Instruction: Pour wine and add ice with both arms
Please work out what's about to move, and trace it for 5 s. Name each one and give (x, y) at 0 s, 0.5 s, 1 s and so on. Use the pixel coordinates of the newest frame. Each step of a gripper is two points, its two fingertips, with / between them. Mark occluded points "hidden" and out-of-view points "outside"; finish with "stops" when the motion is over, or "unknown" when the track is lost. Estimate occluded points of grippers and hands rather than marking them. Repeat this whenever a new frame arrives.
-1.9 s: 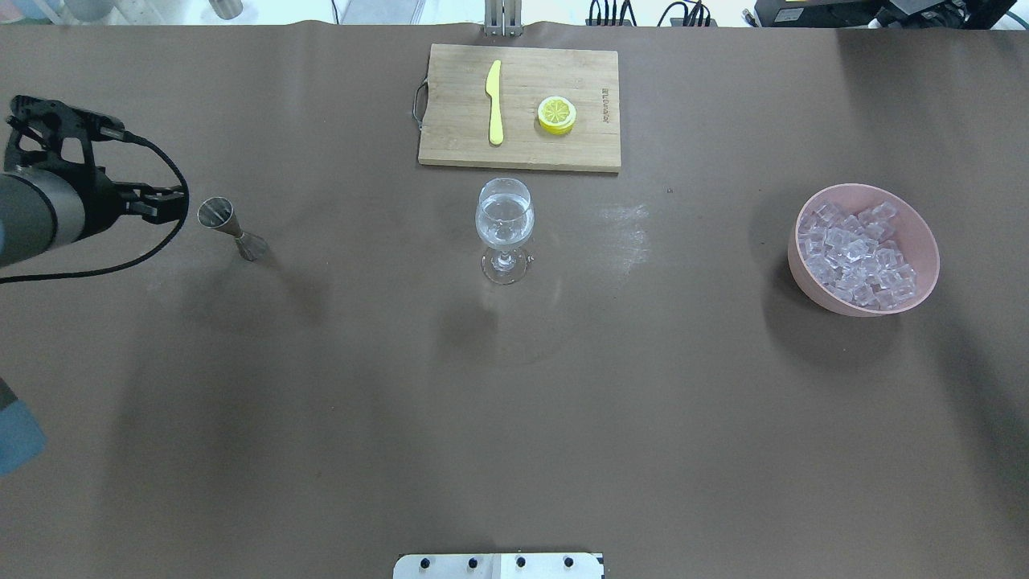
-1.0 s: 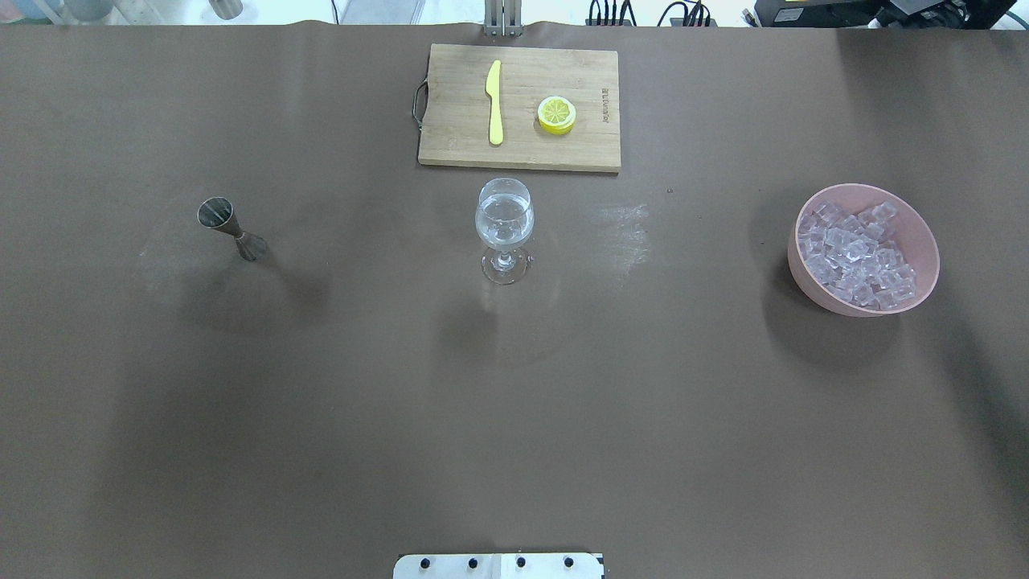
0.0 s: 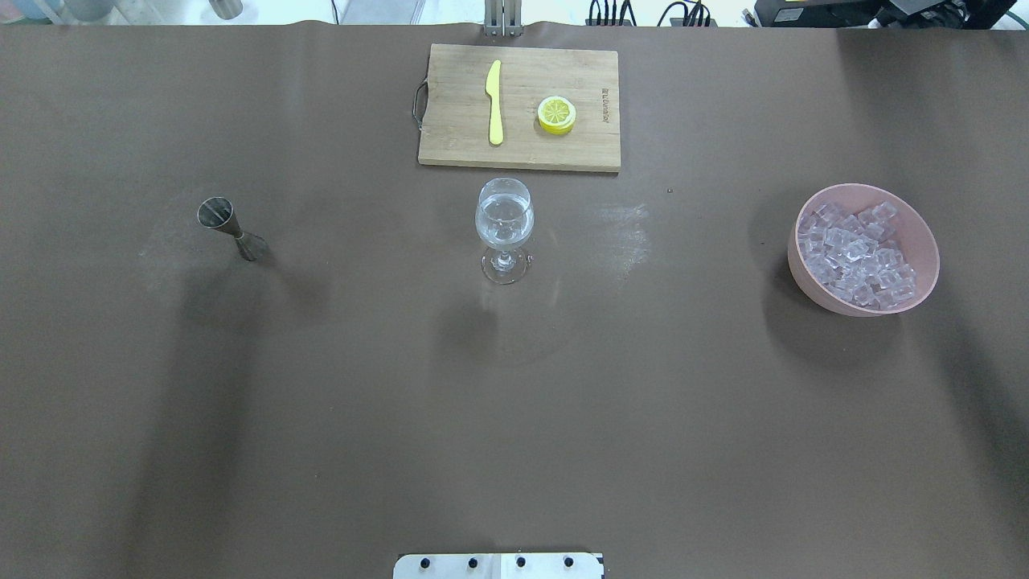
clear ice cube: (838, 253) (838, 253) (838, 253) (838, 253) (838, 253) (838, 253) (838, 253) (838, 253) (836, 246) (790, 208) (683, 162)
robot's right gripper: outside outside (895, 192)/(965, 190) (838, 236)/(905, 232) (839, 249)/(897, 240) (849, 254)/(883, 248) (848, 257)/(877, 251) (849, 257)/(876, 253) (851, 253)/(869, 250) (824, 217)/(842, 214) (674, 171)/(692, 168)

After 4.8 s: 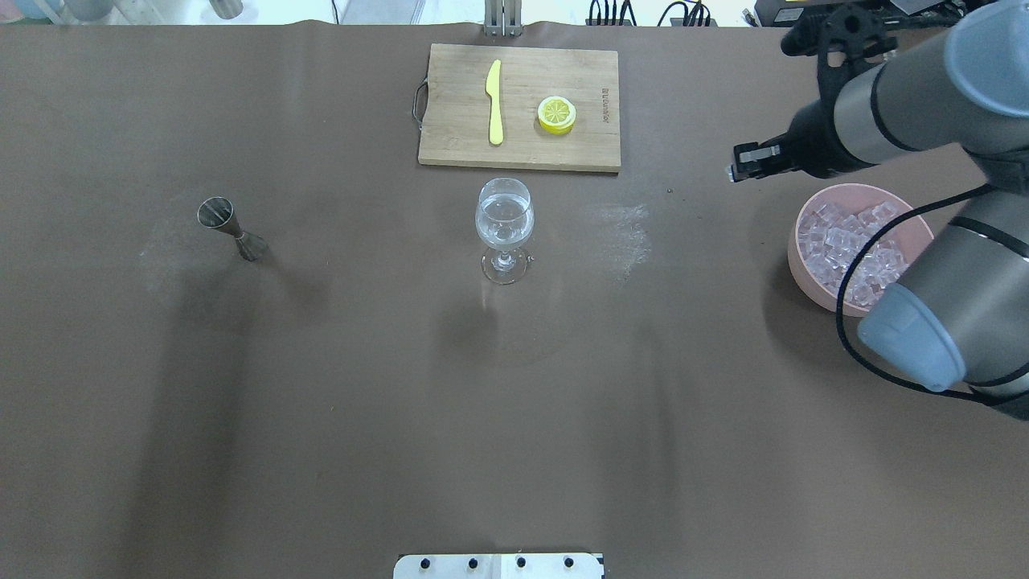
clear ice cube: (733, 172) (604, 147) (531, 146) (510, 161) (497, 183) (499, 209) (504, 218) stops
robot's right gripper: (736, 177)/(754, 174) (607, 155)/(626, 154) (538, 150)/(558, 151) (521, 164)/(540, 164) (513, 185)/(532, 185) (504, 189)/(522, 188) (492, 186)/(514, 185) (480, 181)/(537, 180) (592, 124)/(662, 127) (777, 91)/(846, 84) (964, 158)/outside

